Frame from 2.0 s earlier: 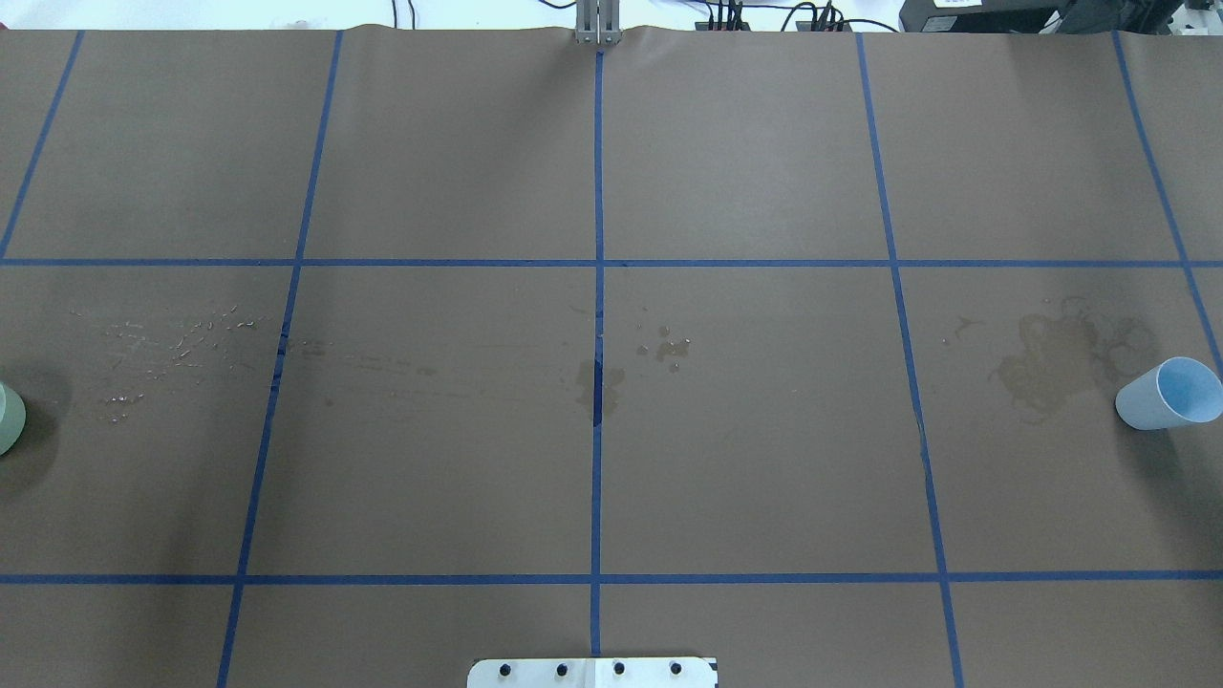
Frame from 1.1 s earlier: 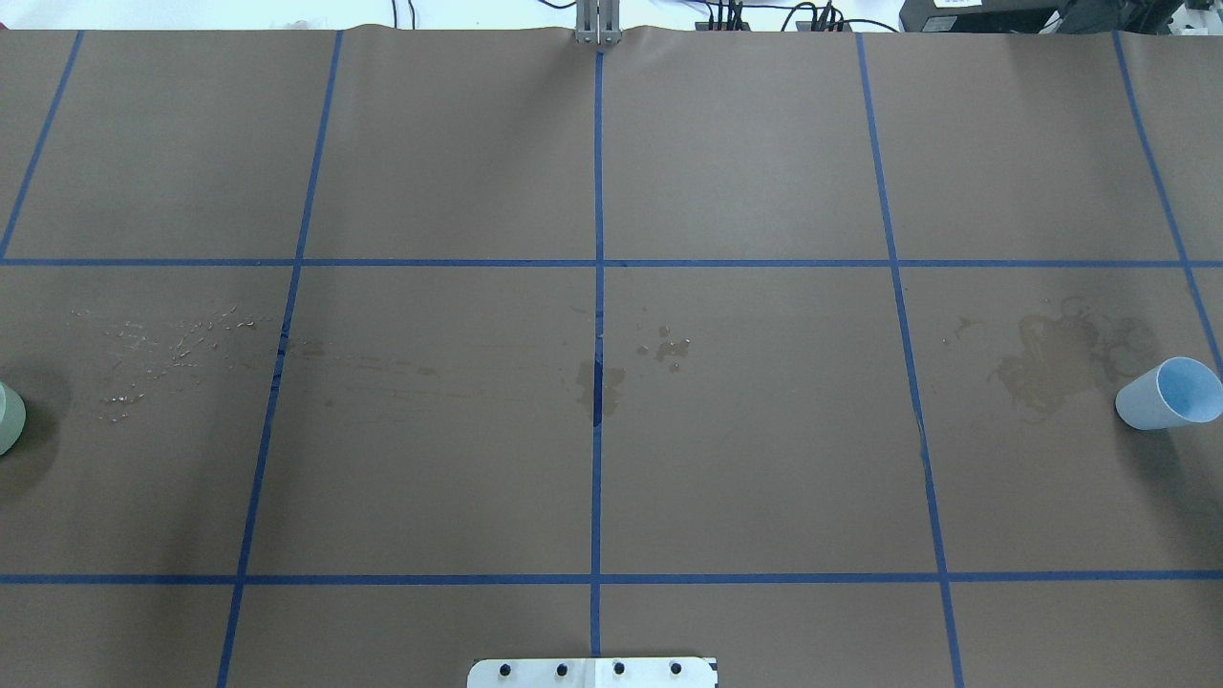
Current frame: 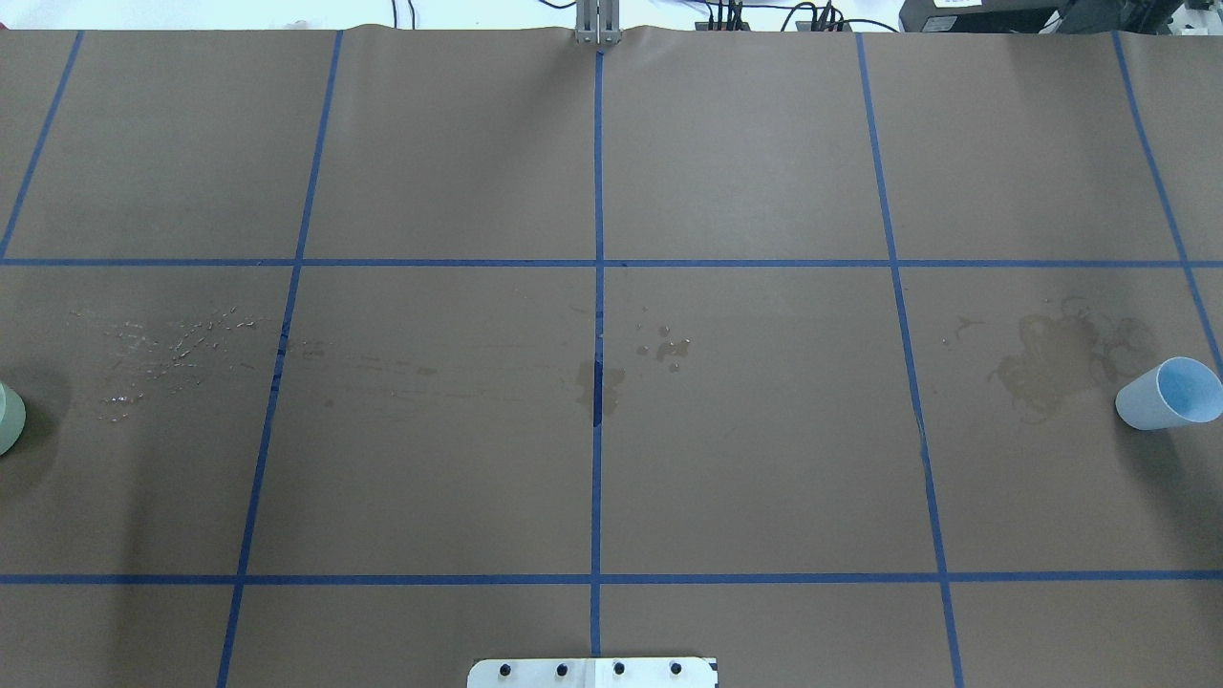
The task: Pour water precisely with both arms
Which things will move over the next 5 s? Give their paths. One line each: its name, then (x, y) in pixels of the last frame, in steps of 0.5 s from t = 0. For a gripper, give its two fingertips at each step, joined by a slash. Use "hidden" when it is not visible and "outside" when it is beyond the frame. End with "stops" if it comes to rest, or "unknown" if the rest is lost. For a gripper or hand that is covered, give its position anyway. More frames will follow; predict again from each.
pale green bowl: (0, 415) (0, 415) (0, 415) (0, 415) (0, 415) (2, 411) (32, 327) (96, 164) (367, 163) (502, 212) (587, 256)
robot's left gripper: outside outside outside outside outside outside outside (102, 159)/(104, 158) (399, 206)/(402, 205) (528, 262)/(530, 261) (550, 292)/(553, 291)

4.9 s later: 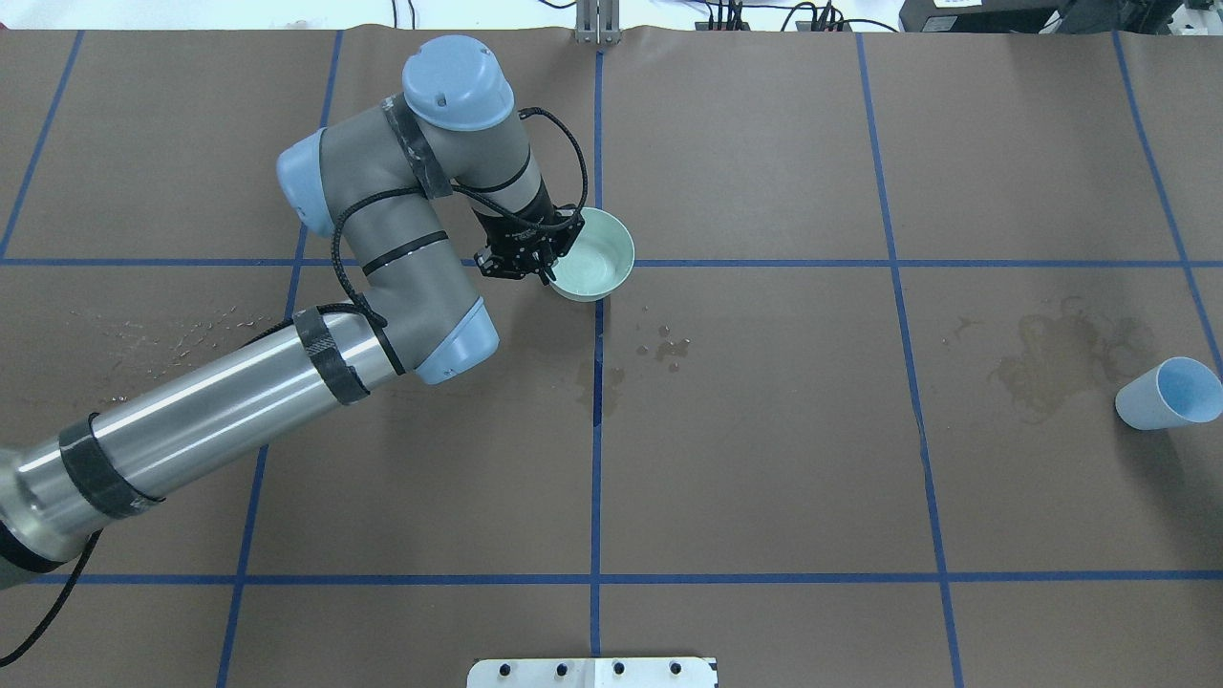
robot's left gripper: (549, 288)/(551, 287) (538, 309)/(573, 293) (508, 245)/(574, 210) (434, 229)/(504, 188) (405, 234)/(475, 191) (392, 246)/(461, 204) (382, 256)/(451, 215) stops
robot's right gripper: outside outside outside outside outside outside outside (1203, 392)/outside (1180, 413)/outside (1165, 423)/outside (1142, 425)/outside

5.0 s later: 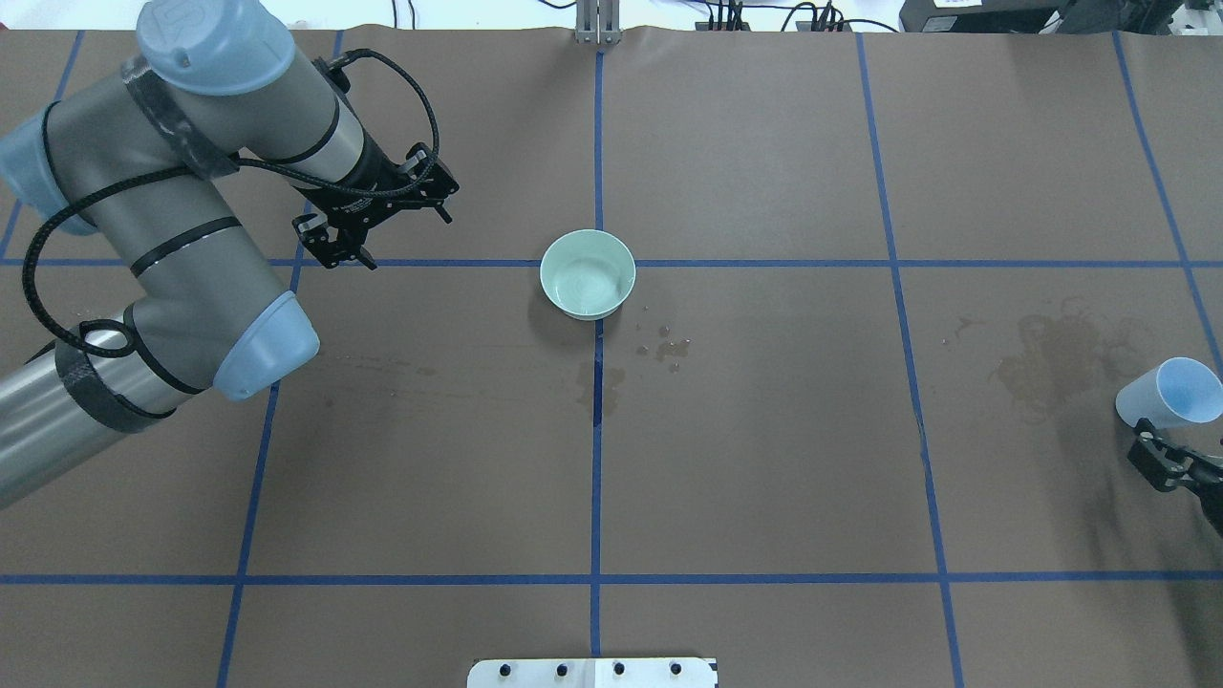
light blue cup: (1170, 394) (1170, 394) (1172, 392) (1173, 390) (1173, 390) (1174, 390) (1175, 390) (1179, 388) (1179, 388) (1181, 386) (1185, 371)
robot's right gripper: (1141, 425)/(1221, 435) (1141, 413)/(1221, 422) (1145, 403)/outside (1145, 401)/outside (1133, 402)/(1211, 410) (1132, 403)/(1210, 411) (1137, 402)/(1217, 410) (1141, 398)/(1221, 406) (1122, 391)/(1200, 399) (1128, 381)/(1207, 389) (1138, 365)/(1196, 372)

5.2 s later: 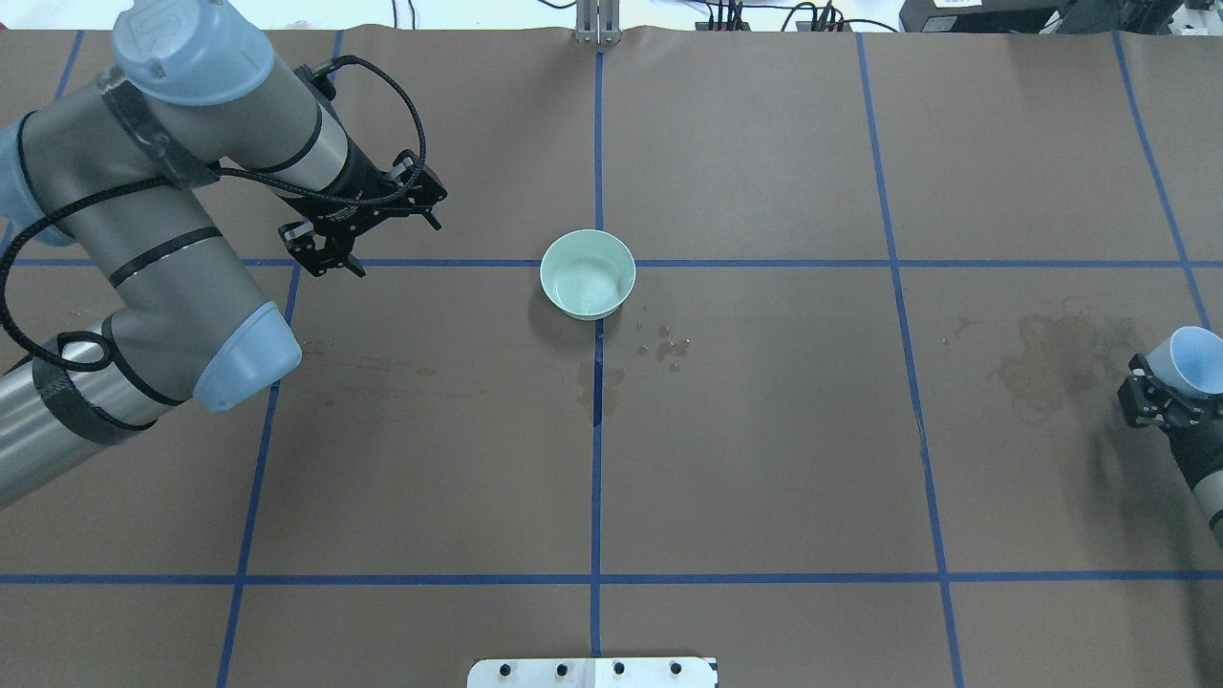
light blue cup: (1187, 365) (1160, 326) (1052, 284) (904, 241) (779, 239) (687, 258) (666, 274) (661, 283) hidden hidden (640, 294)
robot's left gripper: (363, 267)/(432, 226) (340, 275)/(413, 237) (277, 284)/(356, 260) (190, 278)/(273, 268) (122, 267)/(207, 263) (11, 240)/(99, 247) outside/(54, 232) outside/(51, 231) outside/(50, 232) outside/(48, 236) outside/(50, 240)
robot's right gripper: (1136, 359)/(1194, 365) (1113, 333)/(1169, 328) (1007, 295)/(1060, 274) (848, 262)/(897, 236) (728, 273)/(776, 242) (665, 297)/(710, 261) (649, 303)/(691, 266) (630, 301)/(669, 263) (615, 298)/(650, 256) (622, 317)/(653, 273) (632, 325)/(658, 277)

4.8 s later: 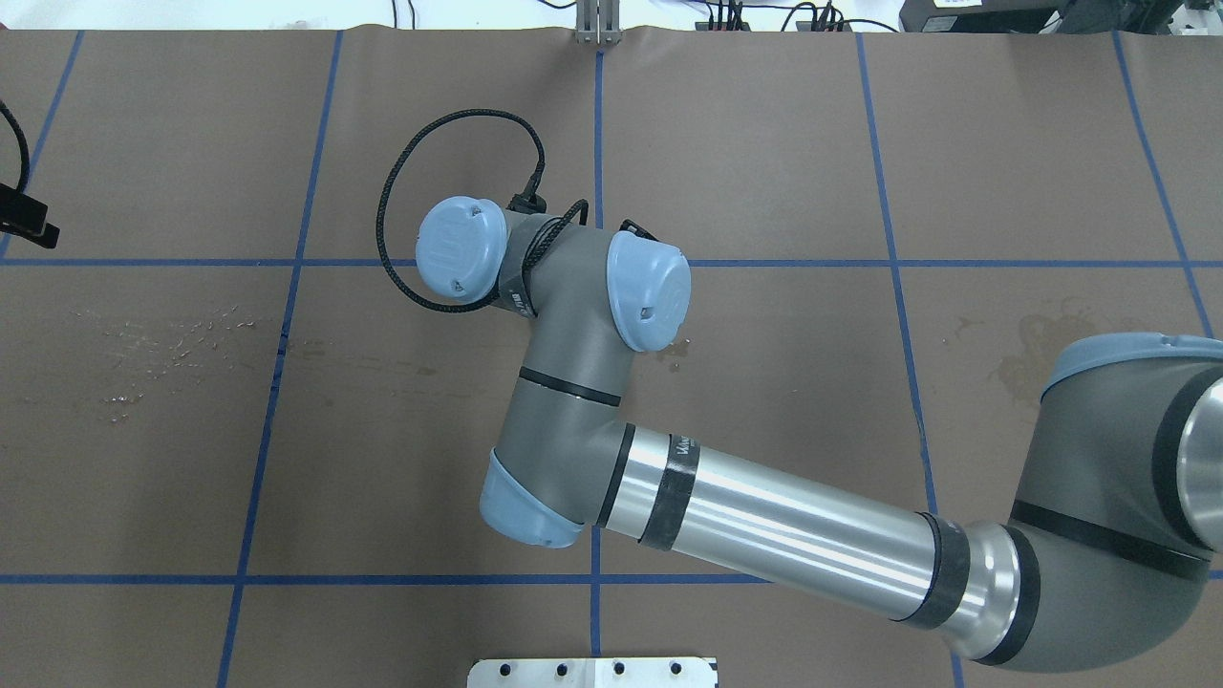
light blue cup: hidden (641, 295) (646, 298) hidden hidden (799, 227) (982, 235) (1157, 252) (1176, 297) (1165, 322) (1155, 341)
robot's right gripper: (626, 323)/(654, 277) (636, 327)/(661, 278) (642, 324)/(663, 273) (617, 308)/(645, 261) (633, 275)/(678, 237) (744, 244)/(804, 231) (954, 231)/(1021, 240) (1117, 257)/(1184, 269) (1137, 295)/(1197, 305) (1119, 318)/(1177, 327) (1110, 336)/(1168, 343)

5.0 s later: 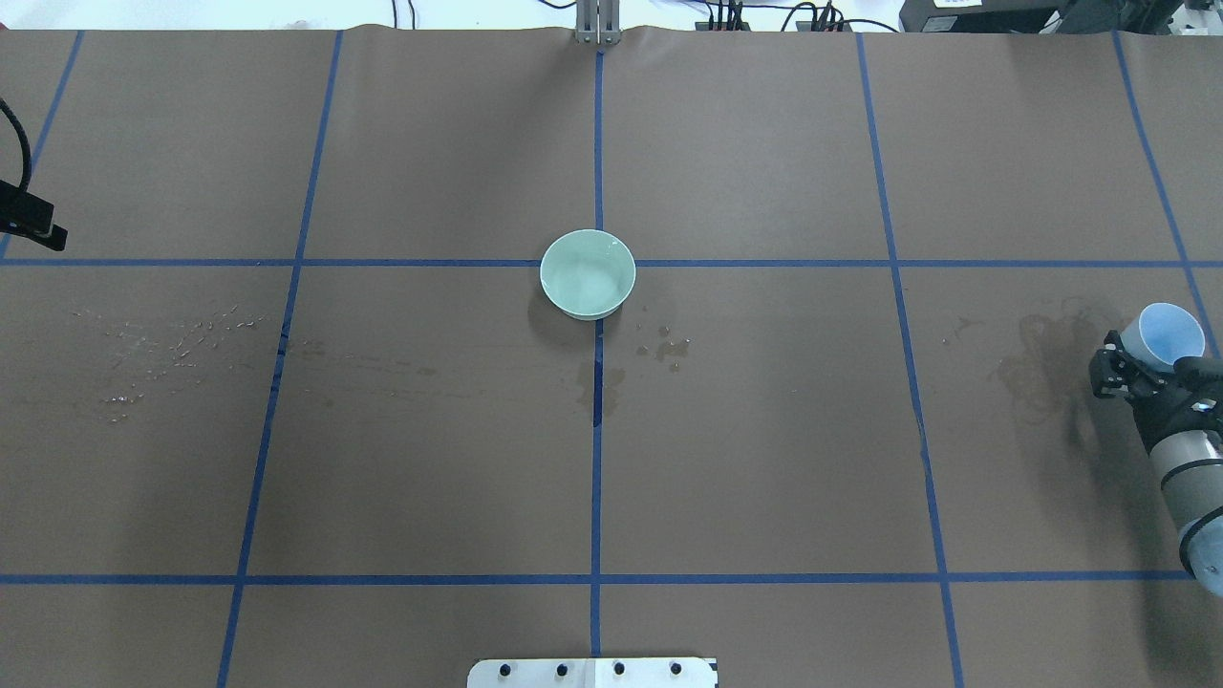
pale green bowl: (587, 275) (587, 275) (587, 275) (587, 275) (587, 275) (587, 275) (587, 275) (587, 275) (587, 275) (589, 274) (587, 242)
robot's left gripper: outside/(58, 241) outside/(58, 240) outside/(58, 241) outside/(58, 241) outside/(60, 240) (108, 205)/(192, 189) (379, 223)/(458, 198) (493, 257)/(562, 234) (511, 296)/(572, 278) (535, 299)/(561, 291) (544, 260)/(546, 260)
robot's right gripper: (1110, 337)/(1168, 344) (1106, 344)/(1168, 350) (1106, 344)/(1183, 352) (1132, 350)/(1210, 354) (1135, 329)/(1216, 331) (1183, 282)/outside (1211, 260)/outside outside outside stops

